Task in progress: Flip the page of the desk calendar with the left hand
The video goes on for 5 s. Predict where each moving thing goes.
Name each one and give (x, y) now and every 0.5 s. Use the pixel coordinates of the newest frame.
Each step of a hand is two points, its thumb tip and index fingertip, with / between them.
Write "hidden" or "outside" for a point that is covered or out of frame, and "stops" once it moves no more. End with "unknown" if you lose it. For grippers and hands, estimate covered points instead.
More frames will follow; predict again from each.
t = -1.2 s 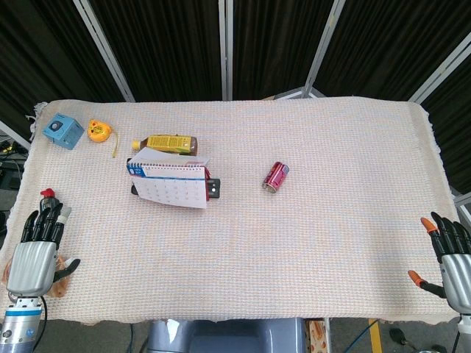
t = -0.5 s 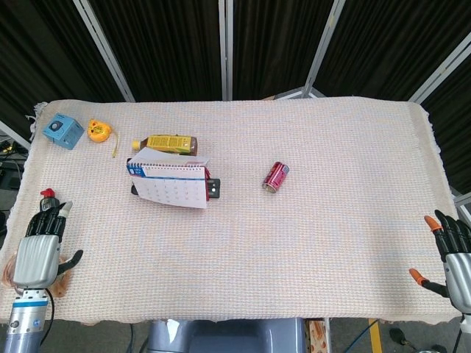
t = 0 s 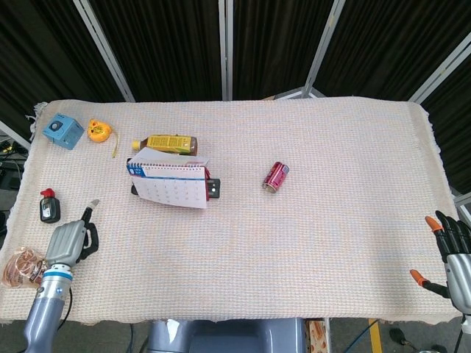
white spiral desk calendar: (171, 178) (171, 178) (171, 178) (171, 178) (171, 180) (171, 178) (168, 171) (167, 164) (171, 171) (171, 179) (171, 179)
left robot hand: (91, 224)/(98, 200) (116, 215)/(122, 193) (126, 215)/(130, 196) (132, 215)/(135, 196) (138, 210)/(143, 193) (150, 205)/(155, 189) (157, 190)/(160, 163) (155, 204)/(160, 155) (147, 194)/(153, 145) (131, 206)/(133, 156) (110, 222)/(109, 171)

